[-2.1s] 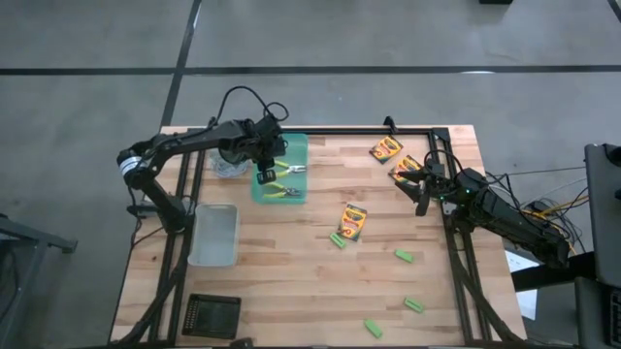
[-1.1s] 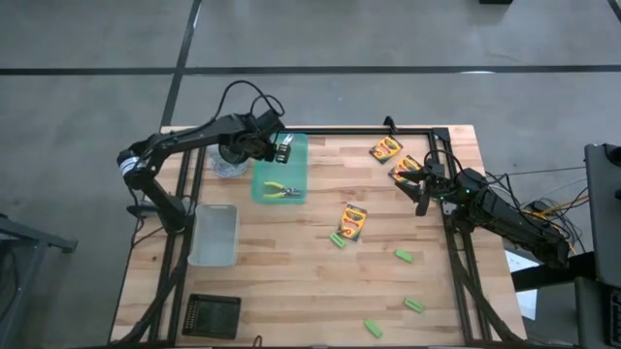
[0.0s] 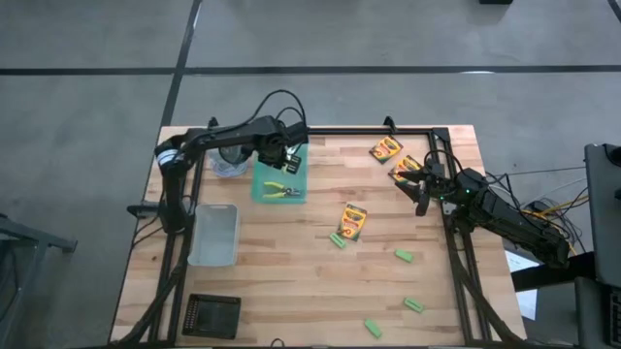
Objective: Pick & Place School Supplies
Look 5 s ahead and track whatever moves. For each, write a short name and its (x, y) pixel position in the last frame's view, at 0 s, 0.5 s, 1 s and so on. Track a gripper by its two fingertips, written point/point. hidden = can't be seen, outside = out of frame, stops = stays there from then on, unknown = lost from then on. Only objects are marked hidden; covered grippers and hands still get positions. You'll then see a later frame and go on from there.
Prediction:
robot's left gripper: (271, 163)/(274, 164) (274, 166)/(277, 168) (275, 168)/(278, 168) (286, 172)/(289, 172) (285, 177)/(288, 176) (282, 178)/(287, 177) (282, 177)/(290, 176) (281, 169)/(289, 167) (296, 158)/(303, 163) (303, 190)/(307, 197) (305, 215)/(308, 224)

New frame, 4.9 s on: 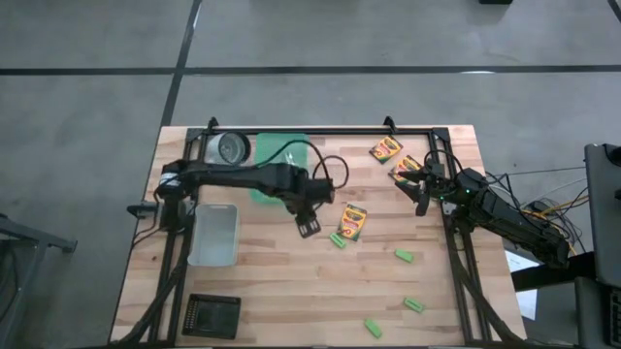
robot's left gripper: (305, 210)/(308, 218) (303, 230)/(305, 240) (307, 242)/(307, 253) (323, 246)/(320, 258) (324, 228)/(323, 239) (331, 219)/(329, 229) (335, 225)/(332, 235) (345, 234)/(342, 243) (343, 236)/(339, 244) (337, 230)/(335, 239) (331, 215)/(329, 225)

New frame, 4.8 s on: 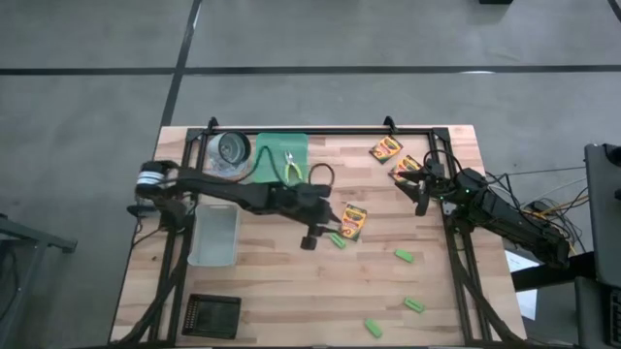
robot's left gripper: (340, 221)/(338, 231) (310, 211)/(309, 221) (303, 210)/(302, 220) (302, 209)/(301, 219) (302, 210)/(301, 219) (302, 210)/(301, 219) (302, 209)/(301, 219) (297, 203)/(295, 213) (288, 200)/(286, 210) stops
robot's right gripper: (394, 183)/(397, 174) (394, 183)/(397, 174) (394, 183)/(397, 174) (394, 183)/(397, 174) (395, 181)/(397, 173) (400, 170)/(403, 162) (377, 169)/(378, 162) (348, 186)/(348, 180) (339, 210)/(340, 204) (336, 236)/(337, 231) (325, 243)/(325, 241)

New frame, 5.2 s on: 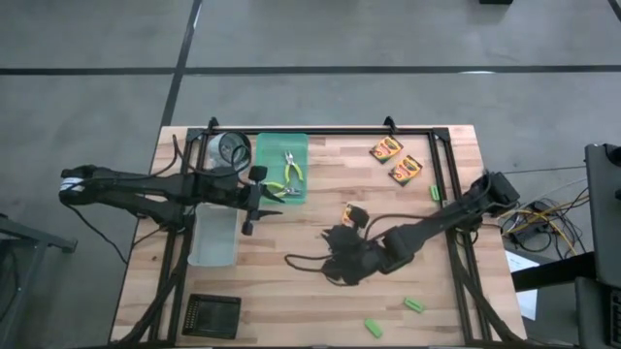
robot's right gripper: (322, 233)/(323, 231) (321, 238)/(322, 237) (337, 240)/(338, 238) (334, 243)/(335, 241) (333, 245)/(338, 238) (331, 246)/(338, 235) (330, 248)/(340, 234) (332, 248)/(342, 233) (330, 253)/(339, 238) (332, 252)/(342, 239) (333, 247)/(342, 237)

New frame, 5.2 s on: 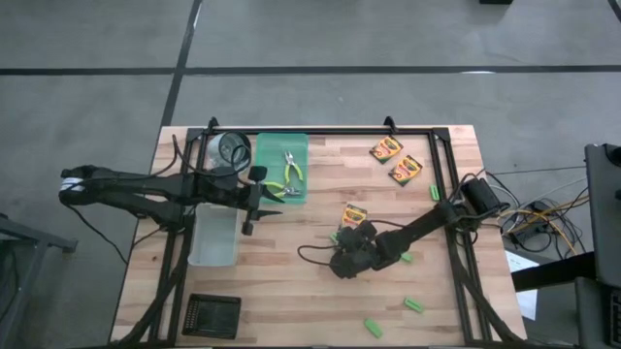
small green stapler: (338, 240) (338, 239) (329, 242) (320, 245) (315, 238) (314, 230) (313, 222) (310, 215) (303, 208) (302, 206) (299, 204)
robot's left gripper: (285, 203)/(283, 213) (285, 203)/(283, 213) (285, 202)/(283, 212) (285, 202)/(283, 212) (285, 203)/(283, 213) (285, 203)/(283, 213) (284, 208)/(285, 213) (290, 198)/(290, 201) (295, 202)/(295, 205) stops
robot's right gripper: (334, 246)/(341, 238) (337, 243)/(339, 240) (336, 244)/(338, 241) (320, 246)/(321, 242) (318, 238)/(319, 234) (318, 235)/(319, 230) (316, 220)/(318, 215) (311, 218)/(313, 212) (306, 211)/(307, 205) (306, 210)/(307, 204) (300, 206)/(302, 201)

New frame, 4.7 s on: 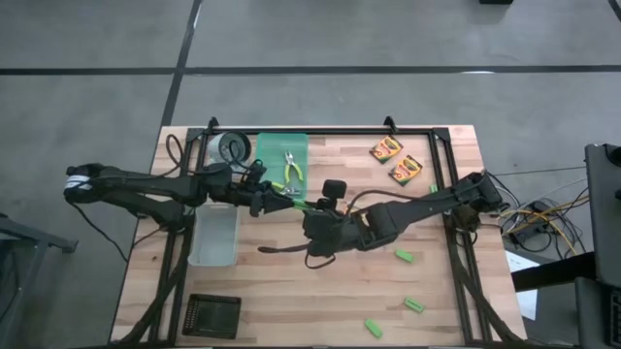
small green stapler: (301, 206) (298, 204) (297, 206) (297, 206) (297, 206) (297, 205) (296, 204) (278, 201) (251, 210) (236, 246) (228, 294)
robot's left gripper: (295, 202)/(295, 204) (295, 201)/(295, 203) (295, 201)/(295, 202) (295, 204)/(295, 205) (295, 205)/(294, 205) (295, 205)/(294, 206) (295, 201)/(295, 201) (280, 199)/(281, 200) (252, 205)/(253, 206) (235, 244)/(235, 246) (225, 291)/(225, 293)

